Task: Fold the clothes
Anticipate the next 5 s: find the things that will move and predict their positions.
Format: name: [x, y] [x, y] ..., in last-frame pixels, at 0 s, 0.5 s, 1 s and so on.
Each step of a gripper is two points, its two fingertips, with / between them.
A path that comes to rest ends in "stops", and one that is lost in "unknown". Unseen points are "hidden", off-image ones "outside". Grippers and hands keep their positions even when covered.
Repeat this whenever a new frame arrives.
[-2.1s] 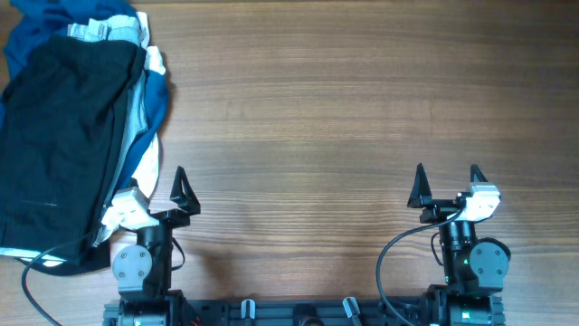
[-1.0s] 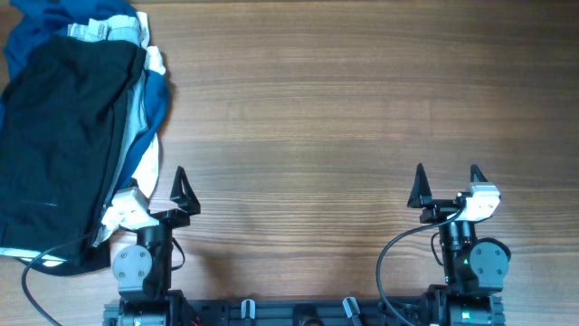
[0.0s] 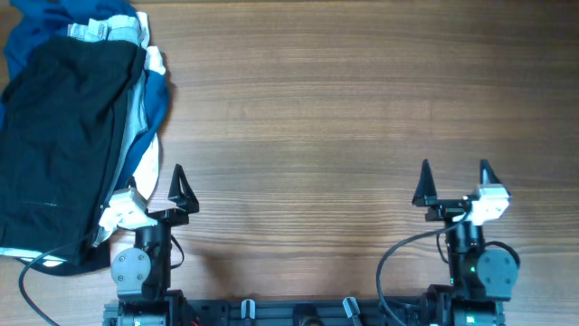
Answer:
black shorts: [61, 145] [61, 145] [61, 145] [61, 145] [61, 145] [61, 145] [61, 145] [61, 145] [61, 144] [60, 141] [72, 134]
robot's left gripper: [132, 175]/[177, 165] [117, 143]/[166, 128] [120, 138]/[166, 128] [68, 171]/[111, 149] [93, 173]/[135, 159] [86, 165]/[127, 150] [88, 154]/[118, 143] [90, 156]/[123, 143] [89, 153]/[109, 146] [98, 152]/[98, 152] [154, 57]/[154, 57]
robot's right gripper: [427, 160]/[481, 159] [414, 108]/[467, 96] [385, 102]/[423, 94] [382, 100]/[419, 90] [383, 96]/[419, 88] [383, 95]/[419, 88] [384, 90]/[419, 86] [384, 89]/[419, 87] [384, 89]/[419, 87] [384, 91]/[419, 89] [414, 61]/[452, 54]

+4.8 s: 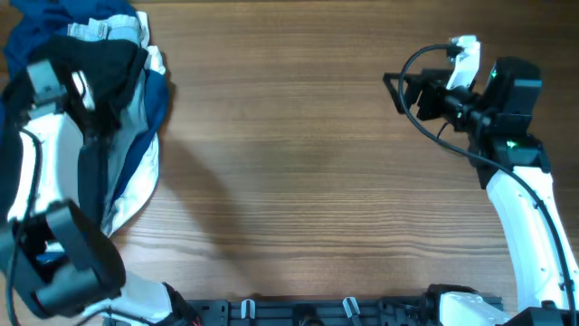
black shorts: [60, 139] [92, 128] [96, 127] [96, 127] [96, 127] [96, 127] [183, 108] [253, 94] [259, 94] stops
robot's left gripper: [105, 128]/[105, 128] [293, 59]/[293, 59] [210, 103]/[249, 109] [146, 132]/[182, 136] [138, 137]/[169, 142] [152, 155]/[155, 155] [211, 86]/[211, 86] [316, 84]/[349, 97] [281, 55]/[324, 70] [187, 63]/[233, 66] [162, 67]/[208, 66]
robot's right gripper: [387, 77]/[422, 72] [478, 60]/[521, 62] [453, 78]/[485, 81] [423, 86]/[448, 88] [422, 87]/[448, 88] [422, 88]/[447, 89] [426, 84]/[451, 85] [464, 85]/[487, 92] [405, 87]/[434, 87] [350, 96]/[376, 90] [346, 104]/[355, 102]

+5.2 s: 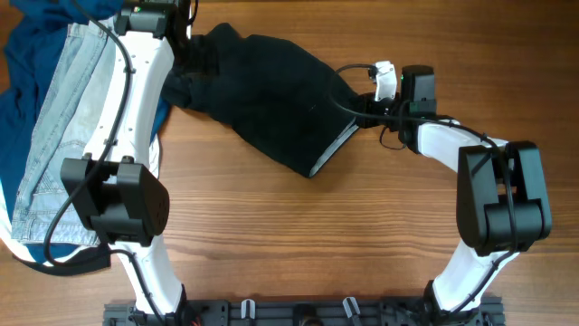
black shorts: [259, 94] [344, 96] [382, 121] [353, 139] [319, 144] [310, 146] stops
robot's left gripper: [162, 67]/[208, 66] [163, 67]/[209, 66] [190, 42]/[237, 46] [203, 53]/[247, 57] [107, 44]/[154, 33] [107, 55]/[152, 42] [171, 124]/[212, 117] [182, 156]/[219, 144] [205, 152]/[207, 150] [209, 147]/[209, 147] [204, 130]/[204, 130]
robot's right gripper: [351, 101]/[351, 101] [436, 25]/[436, 25] [441, 63]/[442, 63] [378, 18]/[378, 18] [256, 76]/[259, 74] [302, 108]/[342, 96] [356, 147]/[399, 149] [369, 132]/[411, 137] [364, 135]/[402, 139] [353, 157]/[382, 154] [354, 159]/[355, 159]

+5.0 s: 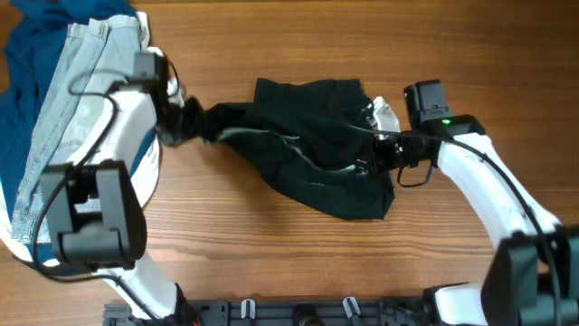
black shorts: [313, 145] [297, 133] [282, 126] [268, 139] [254, 152] [246, 159] stops
robot's left gripper: [204, 130]/[204, 130] [172, 16]/[172, 16] [120, 42]/[121, 42] [202, 31]/[203, 31] [207, 73]/[242, 59] [207, 73]/[242, 59] [207, 61]/[243, 47] [209, 29]/[244, 30] [204, 31]/[235, 44] [204, 50]/[234, 51] [218, 42]/[232, 40]
robot's right gripper: [354, 159]/[355, 159] [426, 84]/[426, 84] [521, 119]/[521, 118] [445, 41]/[446, 41] [429, 51]/[435, 52] [424, 46]/[440, 48] [399, 38]/[422, 38] [366, 34]/[390, 30] [366, 33]/[390, 29] [366, 31]/[390, 26] [365, 27]/[390, 23]

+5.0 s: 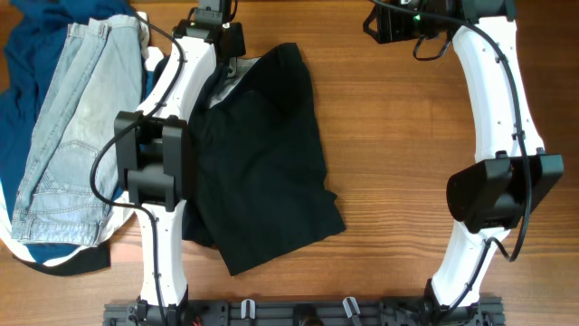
black shorts: [246, 159] [244, 158] [239, 154] [250, 137] [299, 82] [348, 80] [344, 149] [330, 141] [323, 140] stops
robot's left gripper: [218, 42]/[232, 40] [211, 43]/[211, 43] [173, 6]/[173, 6] [173, 6]/[173, 6] outside [143, 7]/[143, 7] [174, 32]/[174, 32] [228, 30]/[228, 30] [214, 11]/outside [178, 50]/[224, 39] [155, 53]/[200, 39]
robot's right gripper: [365, 27]/[390, 23] [348, 13]/[369, 9] [290, 54]/[307, 49] [279, 60]/[281, 59] [366, 16]/[367, 16] [521, 80]/[521, 80] [512, 57]/[512, 57] [406, 29]/[407, 29] [380, 12]/[416, 16] [373, 78]/[415, 85] [367, 137]/[406, 145]

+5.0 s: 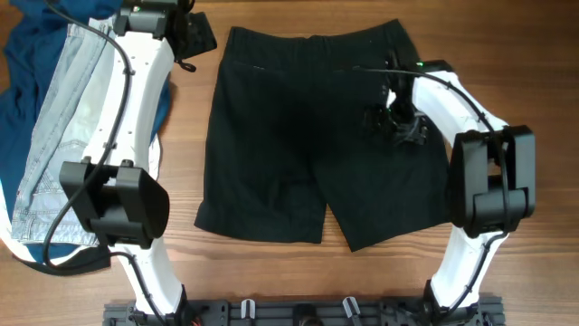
black shorts: [322, 139] [341, 139] [368, 141] [369, 141] [369, 141] [349, 136] [303, 143] [303, 143] [307, 142] [327, 135] [348, 129]
robot's left gripper: [155, 53]/[200, 39] [203, 46]/[248, 40] [237, 31]/[276, 34] [249, 50]/[283, 53] [259, 51]/[270, 50] [227, 66]/[227, 66] [136, 133]/[175, 121] [112, 80]/[155, 57] [119, 66]/[163, 40] [146, 59]/[192, 37] [155, 56]/[201, 37]
robot's right gripper: [367, 137]/[406, 145] [415, 126]/[451, 144] [432, 110]/[467, 127] [413, 81]/[453, 92] [412, 81]/[452, 92] [411, 81]/[450, 92] [413, 81]/[452, 95] [360, 141]/[398, 147] [357, 164]/[395, 168] [391, 113]/[427, 124] [415, 83]/[451, 97]

